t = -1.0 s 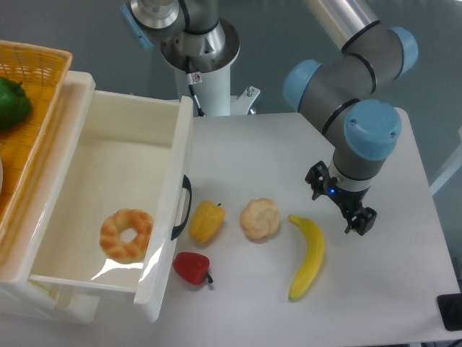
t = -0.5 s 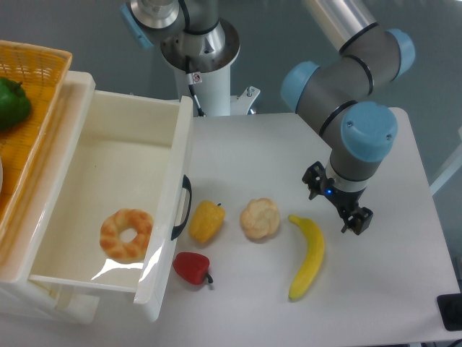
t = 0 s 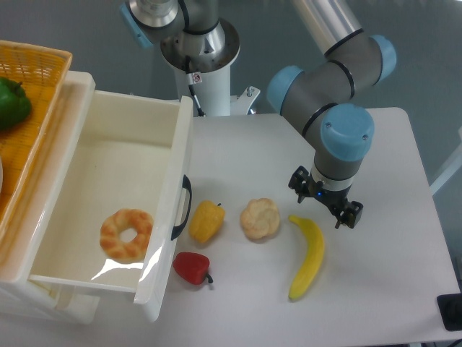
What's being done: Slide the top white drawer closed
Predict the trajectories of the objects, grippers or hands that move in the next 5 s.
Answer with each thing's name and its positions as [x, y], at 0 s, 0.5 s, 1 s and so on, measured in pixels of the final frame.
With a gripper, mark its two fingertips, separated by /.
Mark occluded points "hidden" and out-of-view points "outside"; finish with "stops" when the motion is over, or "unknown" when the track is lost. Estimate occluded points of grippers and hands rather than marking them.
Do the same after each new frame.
white drawer with black handle: [113, 200] [113, 200] [113, 200] [113, 200] [113, 200] [113, 200] [113, 200] [108, 198] [102, 196] [92, 195] [86, 195]
ring-shaped bread: [126, 235] [126, 235] [126, 235] [126, 235] [126, 235] [126, 235] [126, 235] [123, 233] [117, 231] [106, 230] [100, 230]
gripper: [337, 224]/[302, 201] [326, 222]/[288, 208] [280, 225]/[266, 222] [245, 218]/[245, 218] [221, 218]/[221, 218] [201, 212]/[201, 212] [190, 211]/[190, 211] [187, 207]/[187, 207] [178, 203]/[178, 203] [166, 202]/[166, 202] [159, 202]/[159, 202]

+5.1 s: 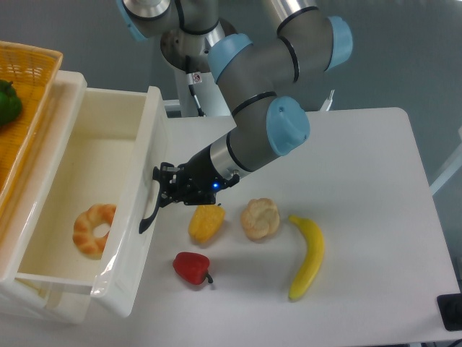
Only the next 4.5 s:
white drawer with black handle: [85, 195] [84, 195] [75, 195] [59, 194] [44, 193] [30, 191] [22, 191] stops
ring-shaped bread: [99, 230] [97, 231] [87, 230] [70, 228] hidden hidden hidden hidden hidden hidden
gripper: [159, 202]/[159, 202] [159, 203]/[159, 203] [151, 203]/[151, 203] [132, 200]/[132, 200] [108, 195]/[108, 195] [90, 195]/[90, 195] [113, 204]/[93, 195] [202, 226]/[160, 209] [303, 218]/[265, 193] [342, 219]/[310, 189]

